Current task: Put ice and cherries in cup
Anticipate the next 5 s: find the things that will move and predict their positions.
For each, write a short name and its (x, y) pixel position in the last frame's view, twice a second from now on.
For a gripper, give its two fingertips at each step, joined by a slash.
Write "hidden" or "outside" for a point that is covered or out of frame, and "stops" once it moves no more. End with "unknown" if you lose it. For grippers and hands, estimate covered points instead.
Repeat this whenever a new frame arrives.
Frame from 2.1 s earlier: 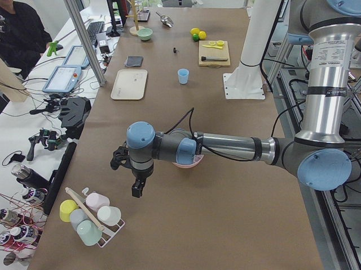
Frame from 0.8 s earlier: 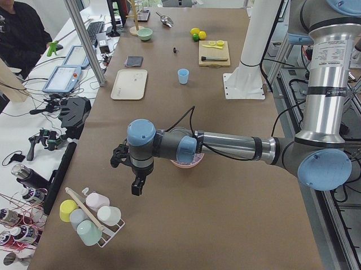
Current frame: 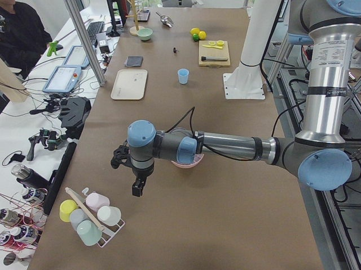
robot's left gripper: (140, 194)/(148, 175) (140, 195)/(148, 176) (140, 195)/(148, 176) (140, 194)/(148, 175) (140, 194)/(148, 175) (140, 193)/(148, 174) (137, 190)/(146, 172) (135, 187)/(145, 169) (137, 172)/(148, 157) (151, 158)/(159, 143) (167, 150)/(174, 136)

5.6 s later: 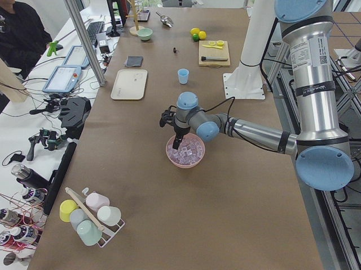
robot's left gripper: (177, 149)/(183, 136) (178, 151)/(184, 139) (180, 150)/(185, 141) (180, 150)/(183, 143) (180, 152)/(184, 144) (182, 152)/(186, 144) (184, 151)/(186, 146) (184, 150)/(185, 148) (182, 152)/(187, 142) (183, 154)/(187, 143) (183, 155)/(189, 143)

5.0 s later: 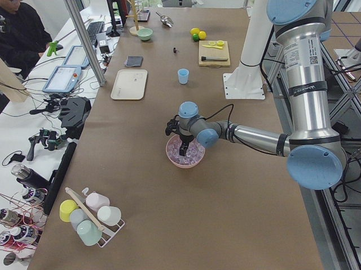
clear ice cube: (185, 156) (185, 156) (185, 156) (185, 156) (186, 155) (187, 155) (185, 154) (183, 152) (175, 136) (171, 106) (174, 83)
robot's left gripper: (184, 155)/(189, 143) (184, 155)/(190, 143) (186, 156)/(191, 143) (187, 158)/(193, 145) (188, 157)/(193, 147) (188, 155)/(191, 148) (187, 154)/(190, 147) (184, 152)/(187, 145) (178, 142)/(181, 135) (169, 102)/(171, 95) (173, 79)/(175, 72)

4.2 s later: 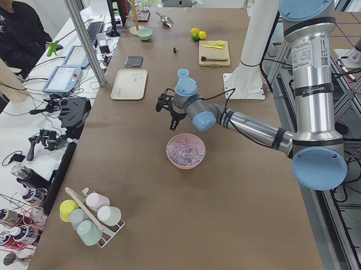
clear ice cube: (172, 130) (171, 92) (178, 80) (184, 73) hidden hidden hidden hidden hidden hidden hidden
robot's left gripper: (173, 130)/(176, 123) (170, 89)/(172, 82) (177, 75)/(178, 69) (184, 72)/(185, 66) (185, 72)/(186, 66) (183, 71)/(184, 65) (182, 72)/(184, 61) (178, 74)/(180, 62) (172, 85)/(176, 74) (171, 117)/(176, 105) (174, 137)/(181, 125)

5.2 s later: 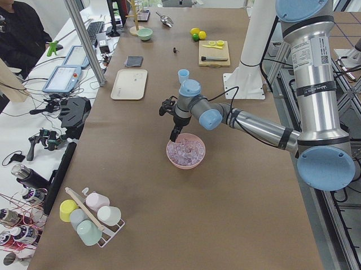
robot's left gripper: (173, 141)/(180, 129) (172, 150)/(179, 137) (171, 149)/(176, 136) (170, 149)/(176, 137) (171, 151)/(176, 140) (171, 152)/(176, 141) (171, 153)/(175, 143) (170, 153)/(175, 143) (171, 152)/(174, 145) (172, 151)/(174, 147) (173, 150)/(174, 147)

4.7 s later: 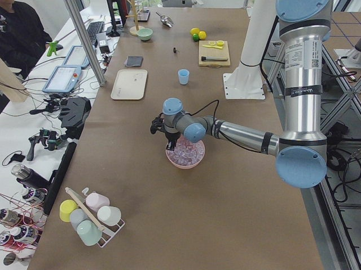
clear ice cube: (170, 151) (170, 147) (169, 143) (164, 124) (162, 98) (172, 87) (182, 76) hidden hidden hidden hidden
robot's left gripper: (172, 150)/(174, 147) (174, 150)/(175, 146) (175, 149)/(177, 145) (164, 124)/(166, 121) (162, 90)/(163, 87) (178, 73)/(178, 70) (185, 71)/(185, 68) (184, 73)/(184, 71) (184, 75)/(185, 68) (177, 76)/(178, 65) (156, 80)/(159, 70)
robot's right gripper: (183, 6)/(184, 2) (183, 5)/(184, 2) (183, 5)/(184, 2) (183, 5)/(183, 1) (183, 5)/(184, 1) (184, 5)/(184, 2) (184, 5)/(185, 2) (184, 5)/(184, 2) (184, 5)/(184, 2) (181, 6)/(181, 3) (175, 18)/(175, 14)

